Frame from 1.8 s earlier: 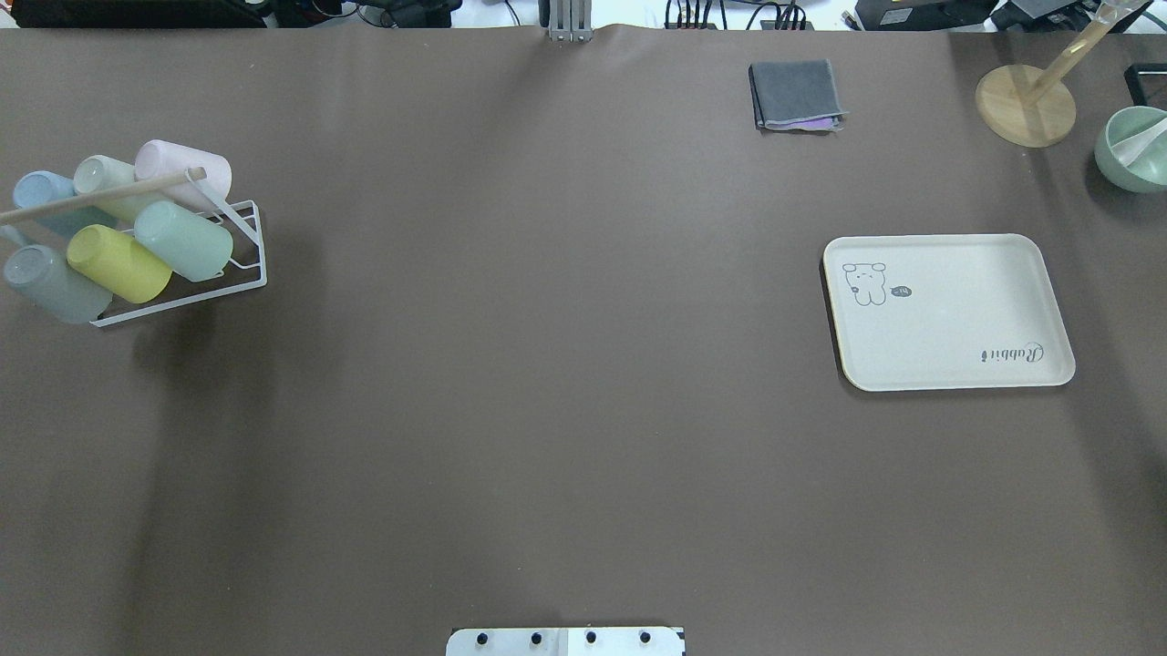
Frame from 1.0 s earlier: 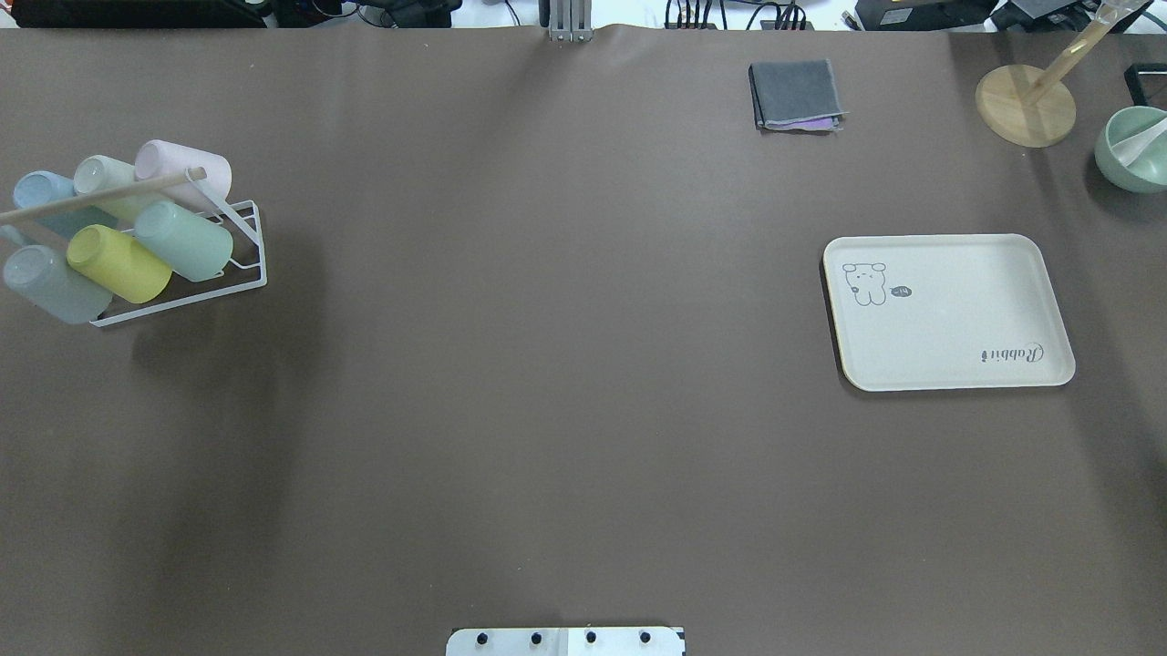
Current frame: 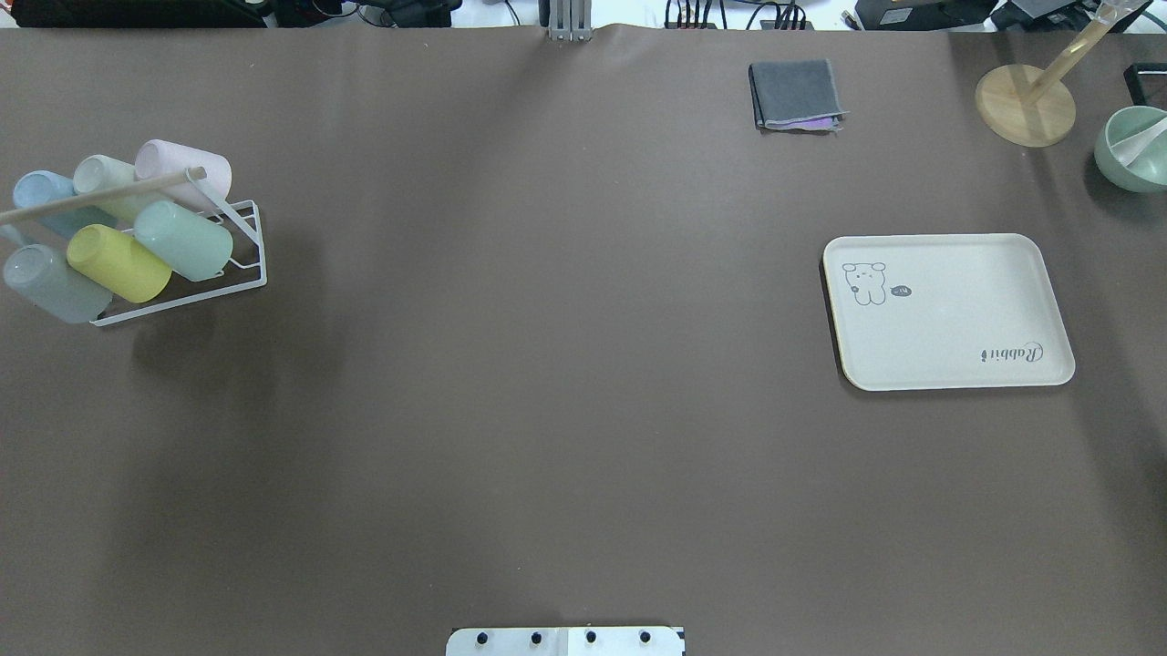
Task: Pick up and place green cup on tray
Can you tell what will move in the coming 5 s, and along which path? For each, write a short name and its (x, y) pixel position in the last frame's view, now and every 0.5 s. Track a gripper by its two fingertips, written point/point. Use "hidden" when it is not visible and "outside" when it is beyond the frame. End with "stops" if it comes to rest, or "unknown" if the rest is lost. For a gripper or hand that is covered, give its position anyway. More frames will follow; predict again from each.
white rabbit tray: (948, 312) (948, 312) (948, 312) (948, 312) (948, 312) (948, 312) (947, 312) (946, 312) (935, 312) (925, 301) (892, 267)
robot's left gripper: outside outside (37, 195)/(78, 276) (166, 195)/(153, 271) (209, 197)/(177, 263) (223, 217)/(187, 279) (222, 214)/(181, 273) (208, 215)/(168, 274) (195, 209)/(154, 267) (187, 199)/(143, 256) (180, 200)/(140, 252)
robot's right gripper: outside outside (1142, 318)/outside (1094, 317)/(1148, 315) (1047, 272)/(1097, 274) (1017, 287)/(1065, 291) (1003, 296)/(1047, 300) (1007, 299)/(1039, 302) (1014, 302)/(1024, 303) (1019, 297)/(1021, 297) (1008, 261)/(1009, 262)

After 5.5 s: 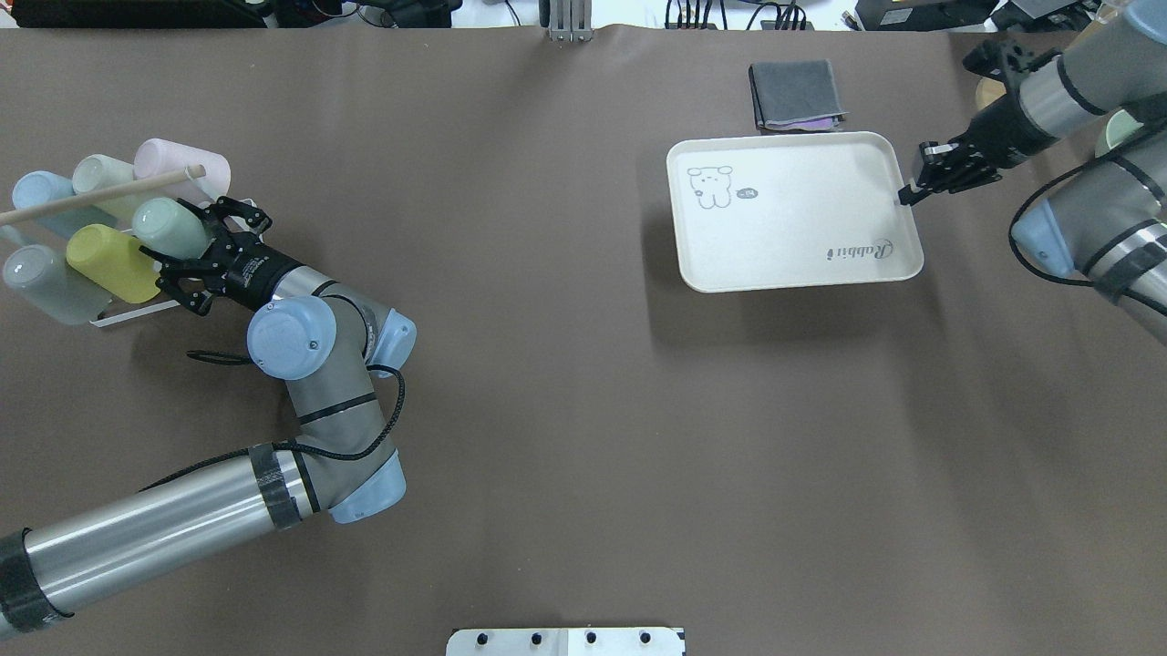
green cup: (179, 235) (164, 223) (137, 209) (205, 229) (273, 250) (361, 266) hidden (471, 267) (507, 226) (534, 217) (516, 195)
white rabbit tray: (795, 211) (690, 212) (610, 216) (589, 231) (569, 245) (560, 255) stops
robot's left gripper: (175, 204)/(142, 246) (163, 193)/(127, 237) (134, 180)/(98, 230) (154, 202)/(147, 265) (208, 256)/(251, 303) (317, 274)/(374, 291) (423, 314)/(479, 310) (441, 276)/(495, 273) (475, 230)/(529, 230) (506, 220)/(558, 231) (492, 196)/(542, 203)
robot's right gripper: (905, 201)/(906, 202) (795, 200)/(797, 200) (721, 208)/(723, 208) (673, 222)/(675, 223) (663, 237)/(665, 238) (660, 232)/(685, 235) (737, 151)/(793, 159) (853, 105)/(917, 108) (1025, 76)/(1096, 62) outside outside

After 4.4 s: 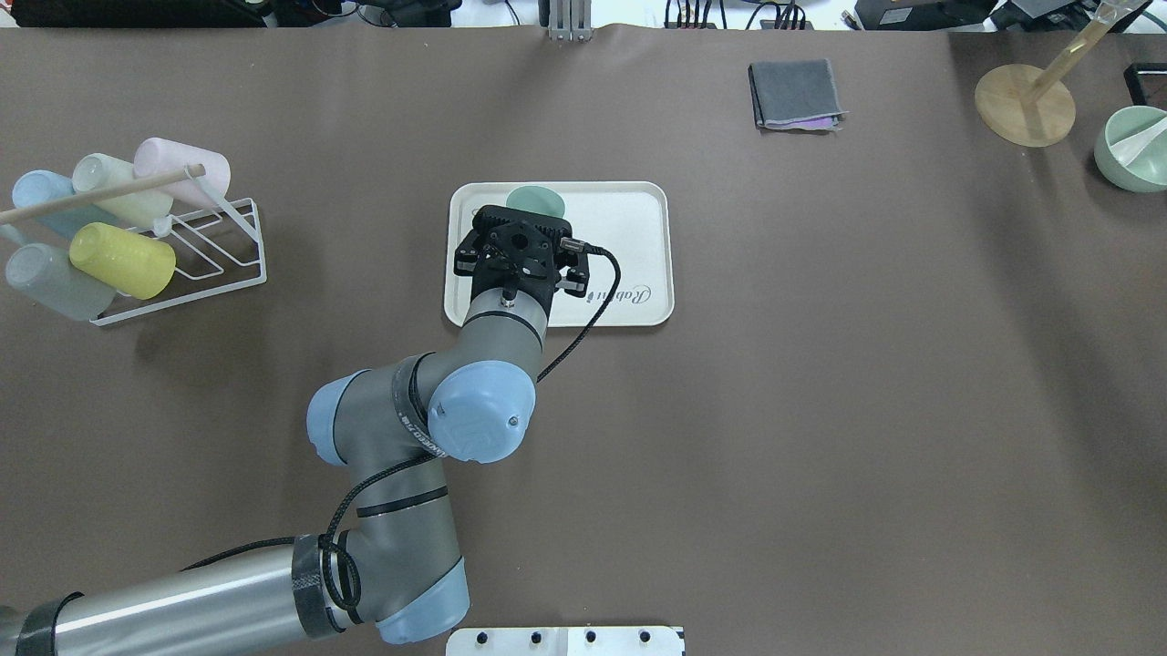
green cup: (536, 220) (518, 197) (523, 196) (527, 193) (538, 199) (553, 213) (559, 225) stops
robot's left gripper: (507, 223)/(559, 233) (493, 197)/(544, 204) (499, 197)/(548, 203) (505, 194)/(553, 199) (517, 198)/(563, 203) (531, 212)/(577, 216) (538, 223)/(583, 229) stops

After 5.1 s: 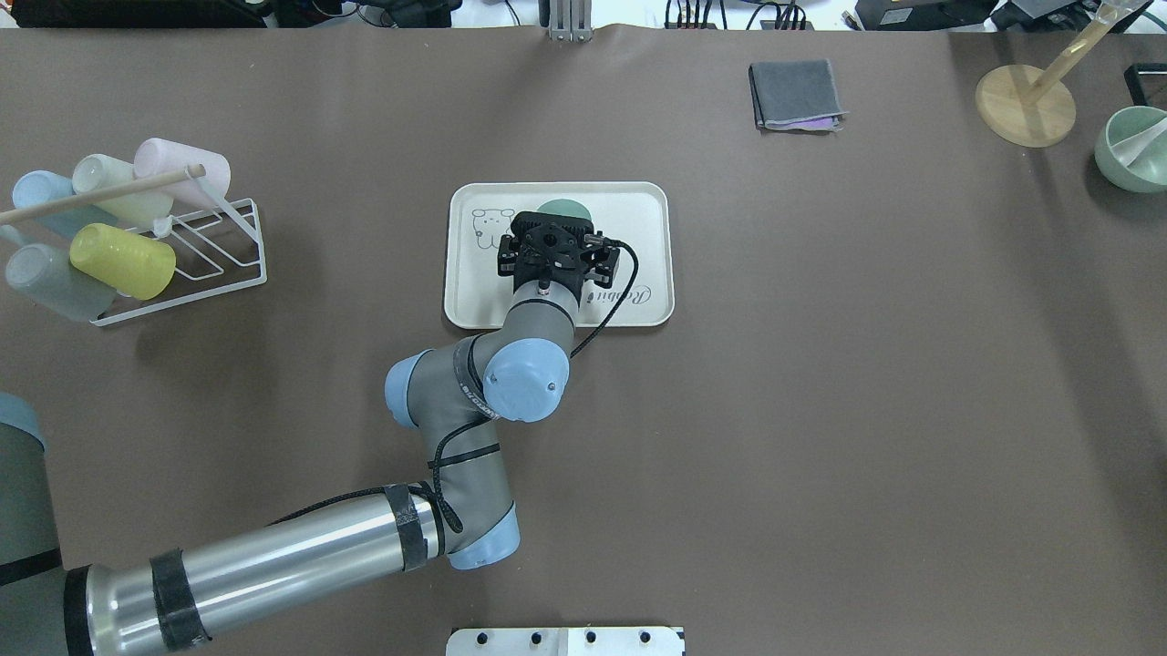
robot's left gripper: (534, 226)/(596, 234) (526, 217)/(590, 227) (510, 193)/(578, 213) (502, 130)/(572, 151) (403, 55)/(475, 77) (194, 43)/(268, 62) (19, 94)/(99, 99) outside outside outside outside

